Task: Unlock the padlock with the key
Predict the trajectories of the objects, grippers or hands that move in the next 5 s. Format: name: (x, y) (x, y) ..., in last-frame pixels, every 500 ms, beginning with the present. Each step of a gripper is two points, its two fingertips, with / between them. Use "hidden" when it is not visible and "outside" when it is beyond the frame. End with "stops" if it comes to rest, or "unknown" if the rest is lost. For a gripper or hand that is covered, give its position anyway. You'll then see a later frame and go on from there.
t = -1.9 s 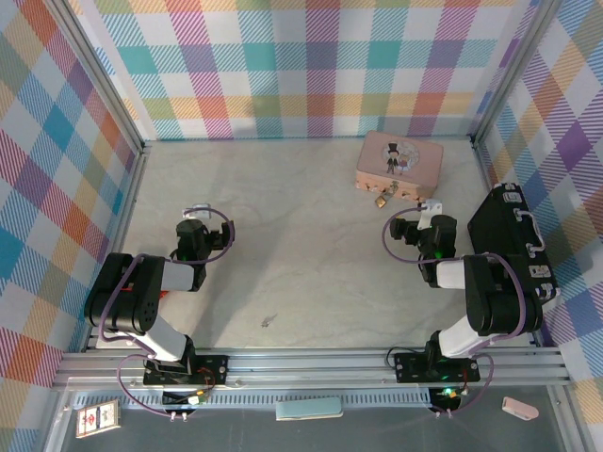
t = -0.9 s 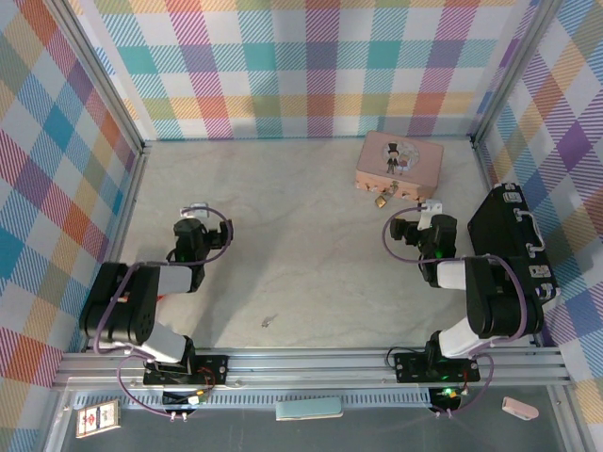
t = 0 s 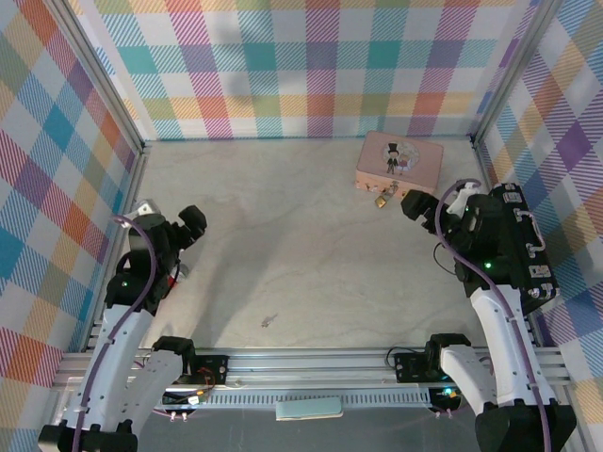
small silver key: (269, 321) (269, 321) (269, 321) hidden hidden hidden (267, 320) (267, 316) (267, 311) (268, 308) hidden
robot's left gripper: (164, 233)/(193, 212) (185, 259)/(213, 241) (181, 263)/(208, 246) (180, 263)/(208, 247) (180, 263)/(207, 247) (179, 263)/(206, 246) (178, 264)/(205, 247) (166, 268)/(193, 249) stops
robot's right gripper: (407, 195)/(433, 209) (327, 268)/(359, 272) (280, 316)/(306, 310) (265, 325)/(281, 320) (264, 325)/(276, 322) (266, 318)/(274, 315) (274, 305)/(283, 302) (263, 324)/(278, 318) (272, 315)/(282, 310) (280, 290)/(290, 287) (260, 314)/(268, 312)

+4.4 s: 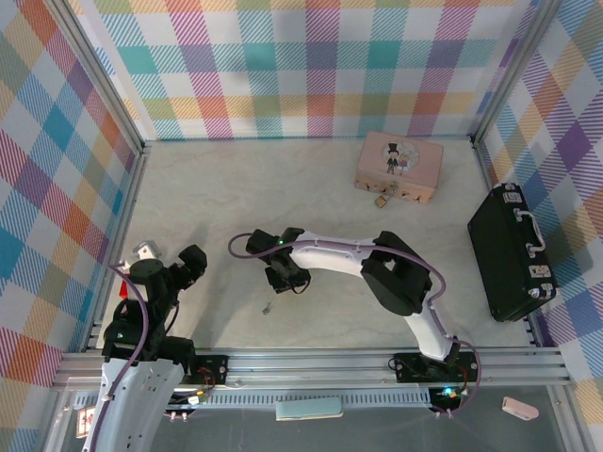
small silver key: (268, 308) hidden hidden hidden hidden hidden hidden (283, 261) (285, 241) stops
robot's left gripper: (168, 270)/(195, 250) (168, 269)/(196, 250) (168, 269)/(195, 249) (166, 268)/(193, 249) (166, 268)/(193, 249) (169, 269)/(197, 250) (183, 267)/(209, 249) (236, 250)/(254, 239) (262, 239)/(277, 230) (271, 230)/(281, 222) (278, 231)/(286, 226)
robot's right gripper: (283, 288)/(292, 284) (260, 313)/(268, 311) (265, 314)/(272, 313) (261, 311)/(267, 310) (262, 308)/(265, 308) (261, 304)/(262, 303) (276, 293)/(276, 293) (288, 263)/(288, 263) (288, 244)/(288, 244) (284, 245)/(284, 245) (282, 244)/(282, 244)

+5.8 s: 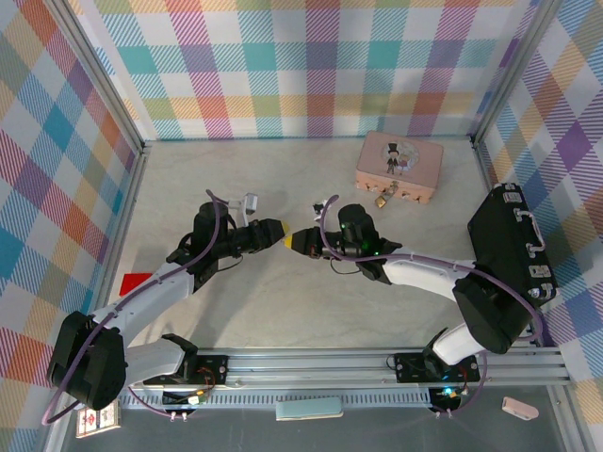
small silver key: (285, 236) (285, 235) (286, 236) (288, 235) (289, 234) (289, 234) (288, 235) (288, 235) (297, 229) (309, 222) (363, 220)
robot's left gripper: (283, 231)/(289, 228) (286, 231)/(288, 230) (286, 230)/(286, 230) (276, 229)/(276, 229) (290, 234)/(290, 233) (290, 233)/(291, 232) (290, 232)/(290, 232) (290, 231)/(290, 230) (289, 230)/(290, 230) (278, 234)/(286, 228) (277, 221)/(295, 215)
robot's right gripper: (287, 241)/(287, 241) (289, 239)/(289, 239) (293, 237)/(299, 239) (309, 238)/(326, 247) (298, 236)/(305, 244) (293, 235)/(295, 239) (291, 239)/(292, 242) (291, 239)/(292, 240) (292, 239)/(292, 240) (298, 237)/(298, 237) (366, 230)/(366, 230)

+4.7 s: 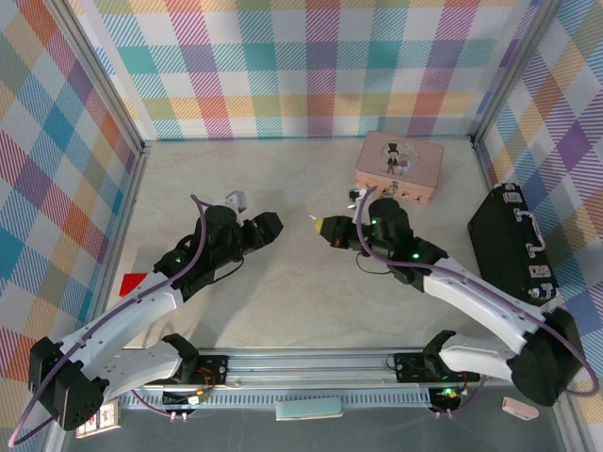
small silver key: (314, 218) (395, 220) (426, 243) (427, 251) (417, 256) (416, 255) (404, 250) (382, 243) (362, 244) (353, 247) (350, 250)
pink tin box: (399, 167) (399, 167) (399, 167) (399, 167) (399, 167) (398, 165) (381, 169) (338, 177) (295, 193) (277, 204) (275, 209)
robot's left gripper: (265, 228)/(280, 220) (311, 217)/(330, 215) (361, 205)/(379, 208) (369, 200)/(387, 202) (375, 197)/(392, 197) (382, 198)/(388, 198) (368, 203)/(372, 203) (329, 211)/(333, 211) (291, 230)/(295, 229) (268, 255)/(272, 253) (283, 256)/(286, 255)
robot's right gripper: (319, 224)/(319, 224) (397, 227)/(397, 227) (425, 247)/(425, 247) (426, 256)/(426, 256) (418, 262)/(418, 262) (416, 261)/(416, 261) (405, 256)/(406, 256) (382, 247)/(383, 247) (363, 249)/(363, 249) (352, 254)/(353, 254) (349, 259)/(349, 259)

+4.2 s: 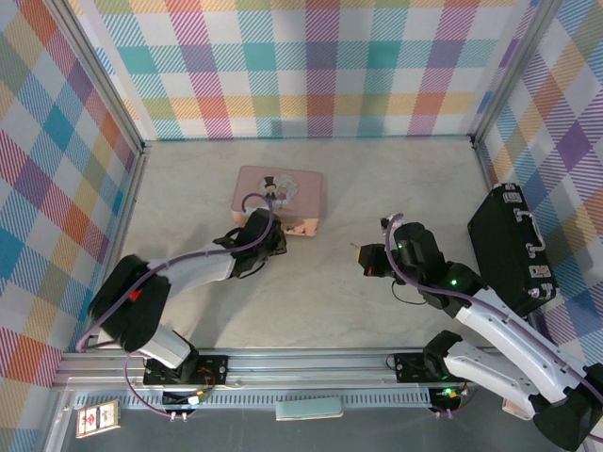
small silver key: (355, 246) (352, 248) (348, 251) (345, 253) (345, 253) (345, 253) (344, 254) (338, 259) (325, 262) (317, 261) (308, 251)
brass padlock: hidden hidden hidden hidden (284, 258) (284, 258) (285, 256) (286, 256) (288, 252) (290, 247) (291, 245)
pink tin box: (278, 201) (276, 206) (274, 211) (272, 217) (272, 217) (272, 217) (273, 214) (273, 214) (271, 211) (270, 206) (271, 204)
robot's left gripper: (275, 237)/(279, 237) (277, 257)/(280, 255) (282, 258)/(286, 255) (279, 264)/(286, 260) (263, 263)/(280, 259) (272, 255)/(285, 254) (281, 248)/(287, 247) (286, 246)/(287, 246) (287, 244)/(288, 244) (289, 237)/(290, 236) (290, 235)/(290, 235)
robot's right gripper: (359, 252)/(359, 252) (350, 257)/(350, 257) (348, 259)/(349, 259) (348, 261)/(348, 261) (348, 260)/(349, 260) (348, 261)/(349, 261) (347, 262)/(347, 262) (343, 264)/(343, 264) (328, 269)/(328, 269) (321, 266)/(321, 266) (310, 256)/(311, 256)

